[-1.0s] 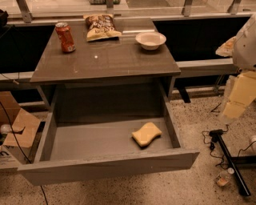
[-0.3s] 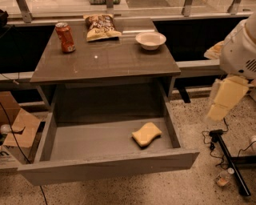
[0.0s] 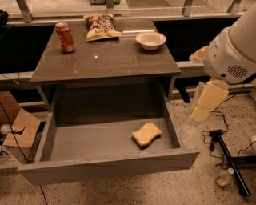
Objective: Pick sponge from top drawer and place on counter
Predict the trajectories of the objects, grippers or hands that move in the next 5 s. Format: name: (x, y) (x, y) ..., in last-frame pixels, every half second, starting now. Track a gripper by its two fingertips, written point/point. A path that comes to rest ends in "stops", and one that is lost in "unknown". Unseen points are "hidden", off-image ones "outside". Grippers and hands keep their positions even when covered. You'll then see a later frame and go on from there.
robot gripper with yellow fingers: (193, 123)/(190, 58) (184, 123)/(188, 62) (164, 124)/(173, 70) (150, 124)/(160, 79) (143, 125)/(153, 86) (142, 128)/(152, 90) (138, 135)/(150, 102) (138, 141)/(148, 111) (138, 147)/(147, 119) (139, 149)/(146, 126) (139, 147)/(143, 131)

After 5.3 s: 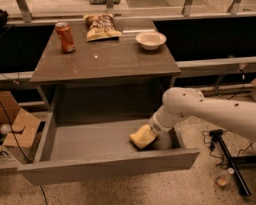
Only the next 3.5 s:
yellow sponge: (143, 136) (142, 126) (141, 109) (140, 94) (138, 79) (133, 66) (122, 59) (111, 51)
robot gripper with yellow fingers: (140, 147)/(142, 134) (140, 137)/(142, 125) (140, 122)/(142, 110) (139, 107)/(140, 94) (138, 92)/(139, 79) (134, 80)/(135, 66) (123, 72)/(124, 59) (112, 64)/(113, 52)

